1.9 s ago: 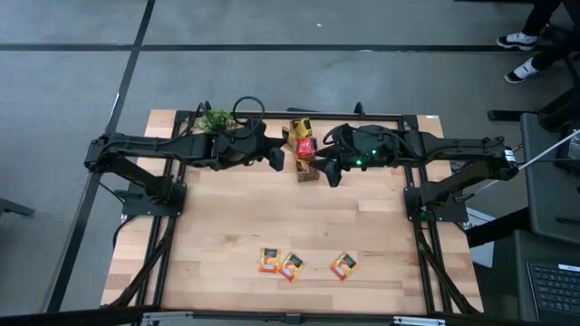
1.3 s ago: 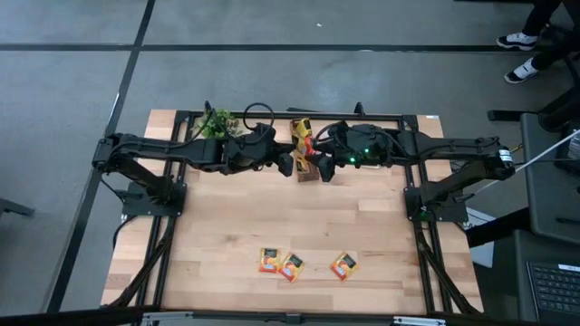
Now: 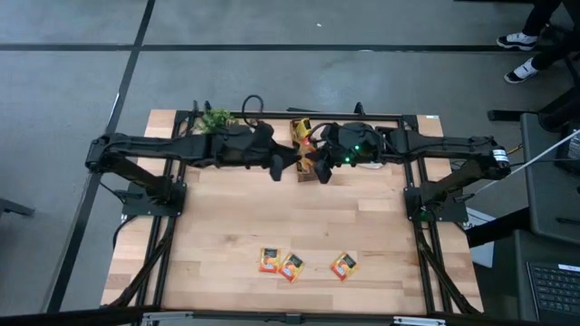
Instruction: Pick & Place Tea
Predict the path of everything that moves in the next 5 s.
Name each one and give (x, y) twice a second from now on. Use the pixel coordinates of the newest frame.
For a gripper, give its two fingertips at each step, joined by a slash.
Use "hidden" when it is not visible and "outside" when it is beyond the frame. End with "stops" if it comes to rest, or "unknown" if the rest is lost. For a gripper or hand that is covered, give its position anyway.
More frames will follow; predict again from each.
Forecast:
robot's left gripper: (297, 151)/(302, 156) (285, 151)/(290, 158) (288, 155)/(292, 163) (292, 158)/(293, 163) (292, 161)/(292, 161) (290, 154)/(290, 154) (298, 151)/(298, 151) (300, 157)/(300, 157) (298, 157)/(298, 157) (299, 161)/(299, 161) (299, 163)/(299, 163)
robot's right gripper: (306, 156)/(306, 155) (311, 164)/(311, 163) (307, 167)/(307, 166) (307, 168)/(307, 167) (307, 169)/(306, 166) (321, 166)/(320, 157) (345, 152)/(345, 142) stops

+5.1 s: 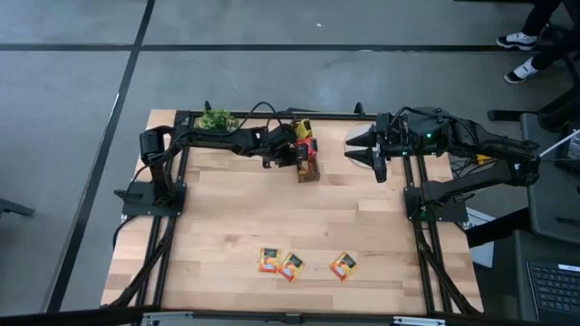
robot's left gripper: (299, 163)/(300, 163) (297, 164)/(302, 163) (305, 175)/(310, 176) (296, 180)/(300, 184) (281, 192)/(285, 198) (271, 206)/(274, 213) (270, 216)/(272, 223) (268, 223)/(270, 231) (268, 220)/(270, 228) (267, 236)/(268, 244) (275, 230)/(275, 238)
robot's right gripper: (344, 154)/(346, 144) (344, 154)/(346, 144) (344, 154)/(346, 144) (351, 172)/(353, 162) (342, 207)/(343, 196) (330, 241)/(332, 230) (323, 257)/(326, 247) (324, 260)/(327, 250) (323, 276)/(325, 265) (316, 275)/(318, 264) (310, 267)/(312, 257)

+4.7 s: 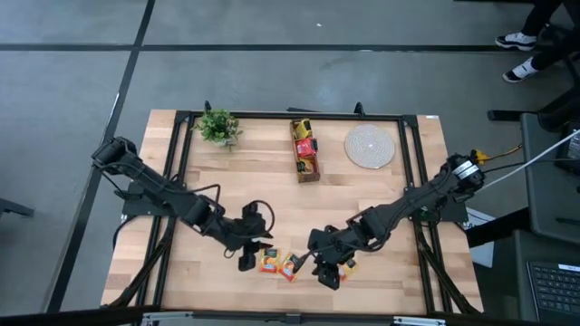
robot's left gripper: (272, 238)/(272, 245) (279, 222)/(280, 230) (277, 228)/(277, 235) (263, 245)/(262, 250) (248, 235)/(247, 239) (248, 233)/(246, 236) (249, 228)/(248, 232) (250, 234)/(249, 238) (264, 254)/(263, 258) (272, 270)/(271, 273) (275, 273)/(274, 274)
robot's right gripper: (313, 273)/(315, 263) (308, 263)/(309, 252) (306, 261)/(308, 251) (299, 248)/(305, 240) (290, 259)/(296, 252) (283, 272)/(289, 265) (297, 266)/(305, 260) (305, 264)/(313, 259) (302, 266)/(310, 260) (307, 275)/(314, 268) (307, 278)/(315, 271)

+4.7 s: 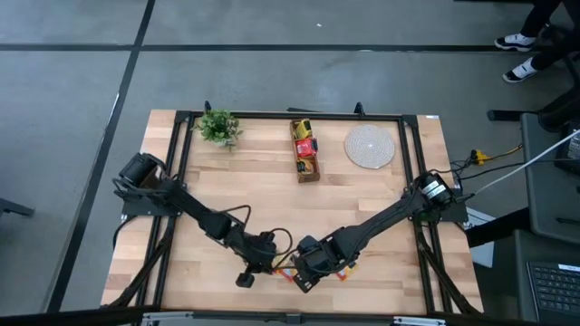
robot's right gripper: (307, 277)/(315, 270) (307, 278)/(315, 271) (307, 279)/(314, 272) (301, 278)/(309, 270) (308, 273)/(316, 266) (298, 266)/(307, 262) (295, 265)/(308, 260) (296, 265)/(302, 263) (299, 267)/(299, 267) (295, 270)/(295, 270) (289, 260)/(289, 260)

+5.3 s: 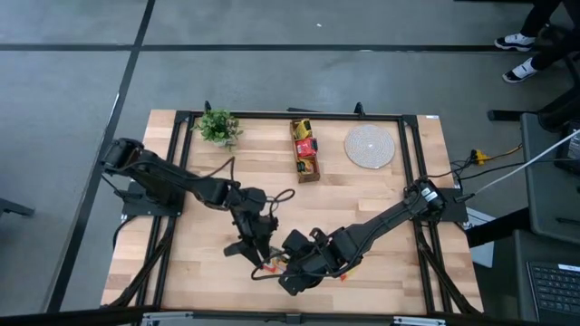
orange tea packet: (281, 264) (276, 260) (271, 256) (270, 255) (268, 254) (269, 252) (277, 238) (291, 194) (298, 177) (305, 161) (306, 161)
robot's left gripper: (269, 265)/(262, 270) (270, 238)/(265, 245) (266, 244)/(261, 250) (265, 239)/(260, 246) (265, 238)/(261, 245) (262, 248)/(261, 248) (269, 235)/(269, 235) (285, 184)/(285, 184) (297, 154)/(297, 154) (295, 154)/(295, 154) (296, 164)/(296, 164)
robot's right gripper: (289, 261)/(289, 261) (280, 262)/(280, 262) (277, 253)/(277, 253) (274, 252)/(274, 252) (273, 253)/(273, 253) (273, 252)/(273, 252) (278, 253)/(281, 249) (297, 225)/(301, 220) (307, 218)/(311, 214) stops

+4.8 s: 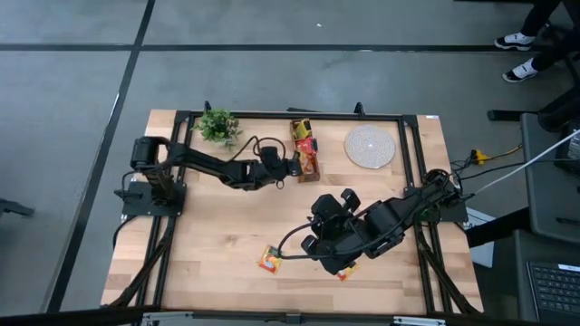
robot's left gripper: (295, 161)/(295, 161) (296, 163)/(296, 163) (297, 164)/(298, 164) (296, 164)/(298, 164) (297, 165)/(300, 165) (297, 165)/(300, 165) (304, 165)/(308, 165) (303, 163)/(305, 164) (299, 170)/(299, 170) (295, 164)/(295, 164) (297, 168)/(297, 168)

